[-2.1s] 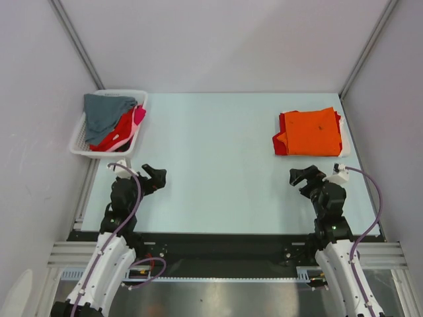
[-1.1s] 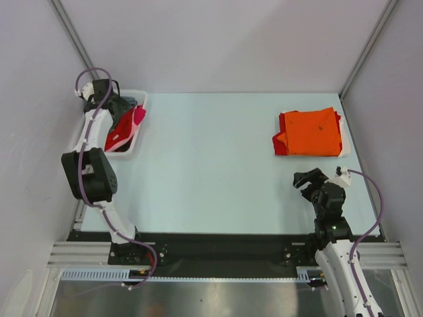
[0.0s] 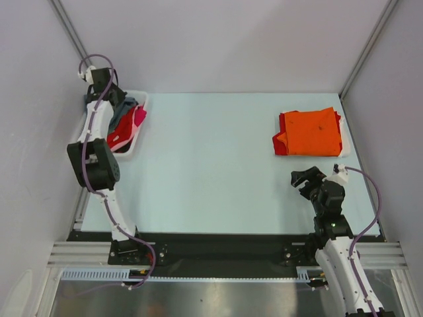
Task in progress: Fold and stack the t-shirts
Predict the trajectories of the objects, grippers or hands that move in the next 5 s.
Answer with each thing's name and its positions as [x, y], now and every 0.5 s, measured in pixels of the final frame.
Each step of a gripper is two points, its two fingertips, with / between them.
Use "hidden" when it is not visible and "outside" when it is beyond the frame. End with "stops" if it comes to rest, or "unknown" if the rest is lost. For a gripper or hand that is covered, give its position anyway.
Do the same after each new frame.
grey-blue t-shirt: [106, 115] [140, 86] [203, 144] [238, 183] [238, 183] [238, 183] [238, 183] [237, 182] [234, 184] stops
robot's left gripper: [122, 97]/[122, 97] [122, 27]/[122, 27] [162, 88]/[162, 87] [162, 171]/[174, 160] [192, 160]/[210, 155] [211, 156]/[227, 156] [225, 160]/[226, 160] [194, 153]/[194, 153] [158, 170]/[158, 170] stops
robot's right gripper: [293, 173]/[306, 182] [292, 172]/[305, 182] [291, 173]/[304, 181] [281, 177]/[292, 181] [270, 150]/[278, 154] [274, 160]/[283, 163] [276, 161]/[285, 165] [262, 149]/[271, 152] [258, 150]/[265, 151] [262, 147]/[262, 147] [270, 160]/[270, 160]

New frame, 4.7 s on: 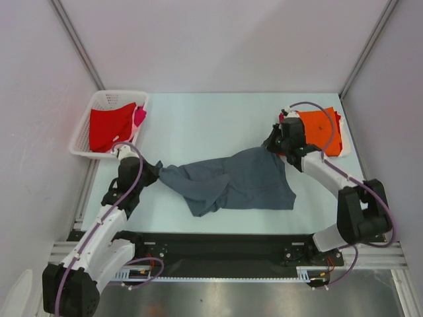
grey-blue t-shirt: [235, 181] [232, 184] [229, 187] [227, 189] [228, 190] stops
robot's left gripper: [157, 168]/[157, 168] [155, 167]/[155, 167] [129, 176]/[142, 164] [172, 174]/[192, 171] [204, 175]/[224, 181] [208, 187]/[218, 191] [191, 179]/[191, 179] [150, 188]/[171, 180] [147, 188]/[163, 178] [155, 194]/[165, 185] [159, 190]/[159, 190]
robot's right gripper: [265, 144]/[265, 144] [274, 164]/[274, 164] [298, 180]/[298, 180] [285, 190]/[285, 190] [283, 190]/[283, 190] [283, 190]/[283, 190] [284, 189]/[284, 189] [290, 187]/[290, 187] [288, 187]/[288, 187] stops

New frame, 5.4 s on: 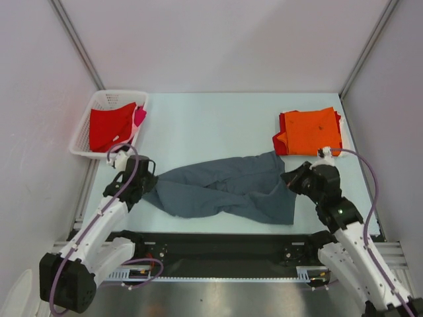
grey-blue t-shirt: [227, 188] [224, 184] [222, 180] [222, 175] [216, 158] [213, 144] [227, 174] [223, 125] [218, 84] [215, 106] [214, 140]
robot's left gripper: [153, 178]/[153, 178] [149, 166]/[149, 166] [153, 160]/[153, 160] [161, 155]/[161, 155] [147, 128]/[147, 128] [103, 108]/[103, 108] [92, 111]/[92, 111] [145, 117]/[145, 117] [105, 24]/[105, 24] [143, 124]/[143, 124] [146, 163]/[146, 163]
robot's right gripper: [282, 175]/[282, 175] [268, 145]/[268, 145] [277, 140]/[277, 140] [286, 140]/[286, 140] [268, 109]/[268, 109] [323, 97]/[323, 97] [354, 91]/[354, 91] [290, 94]/[290, 94] [327, 3]/[327, 3] [293, 91]/[293, 91] [292, 157]/[292, 157]

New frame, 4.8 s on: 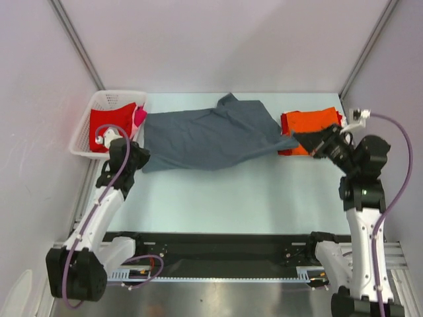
grey-blue t-shirt: [213, 135] [217, 149] [214, 156] [214, 157] [214, 157] [214, 157] [214, 157] [215, 156] [215, 153] [215, 148] [215, 146]
robot's left gripper: [147, 151]/[147, 151] [147, 186]/[147, 186] [135, 198]/[146, 184] [134, 210]/[144, 197] [140, 214]/[146, 205] [141, 216]/[147, 208] [144, 210]/[144, 210] [148, 201]/[148, 201] [145, 188]/[145, 188] [143, 179]/[143, 179] [140, 172]/[140, 172]
robot's right gripper: [295, 133]/[295, 133] [289, 181]/[289, 181] [292, 184]/[292, 184] [290, 184]/[290, 184] [287, 179]/[287, 179] [286, 178]/[286, 178] [286, 178]/[286, 178] [279, 168]/[279, 168] [277, 142]/[277, 142] [279, 128]/[279, 128] [277, 118]/[277, 118]

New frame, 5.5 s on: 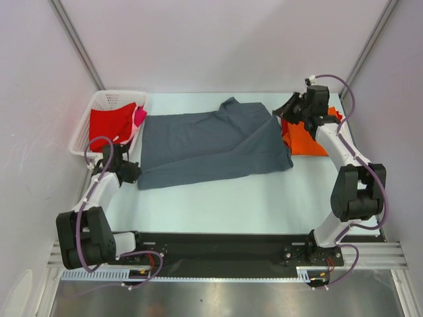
robot's left gripper: [139, 172]/[139, 172] [143, 170]/[143, 170] [136, 170]/[141, 153] [143, 190]/[147, 176] [146, 188]/[148, 175] [147, 183]/[148, 174] [145, 185]/[146, 178] [142, 189]/[143, 182] [141, 193]/[142, 185] [142, 185]/[142, 185] [134, 187]/[134, 187]
robot's right gripper: [275, 112]/[275, 112] [275, 110]/[275, 110] [268, 110]/[278, 117] [279, 148]/[288, 154] [283, 160]/[293, 168] [288, 160]/[292, 163] [291, 161]/[291, 161] [290, 161]/[290, 161] [290, 161]/[290, 161] [291, 161]/[291, 161] [287, 164]/[287, 164]

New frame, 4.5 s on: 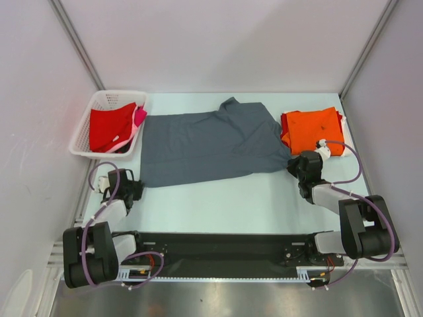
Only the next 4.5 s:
grey-blue t-shirt: [214, 145] [213, 147] [211, 152] stops
folded orange t-shirt: [315, 133] [315, 133] [315, 133] [315, 133] [316, 133] [321, 132] [325, 132] stops
folded dark red t-shirt: [311, 133] [311, 133] [311, 133] [311, 133] [312, 133] [316, 133] [321, 133] stops
folded white t-shirt: [319, 135] [319, 135] [319, 135] [319, 135] [319, 135] [324, 134] [328, 134] stops
robot's left gripper: [142, 185]/[142, 185] [133, 187]/[133, 187] [131, 189]/[131, 189] [128, 186]/[128, 186] [128, 189]/[128, 189] [127, 189]/[127, 189] [128, 188]/[128, 188] [124, 193]/[126, 184] [125, 178]/[134, 163] [183, 152]/[198, 145]
robot's right gripper: [291, 161]/[291, 161] [287, 164]/[287, 164] [291, 190]/[291, 192] [293, 179]/[297, 184] [279, 155]/[284, 158] [280, 135]/[281, 136] [288, 136]/[292, 138] [289, 131]/[298, 135] [270, 129]/[278, 132] [267, 139]/[273, 142]

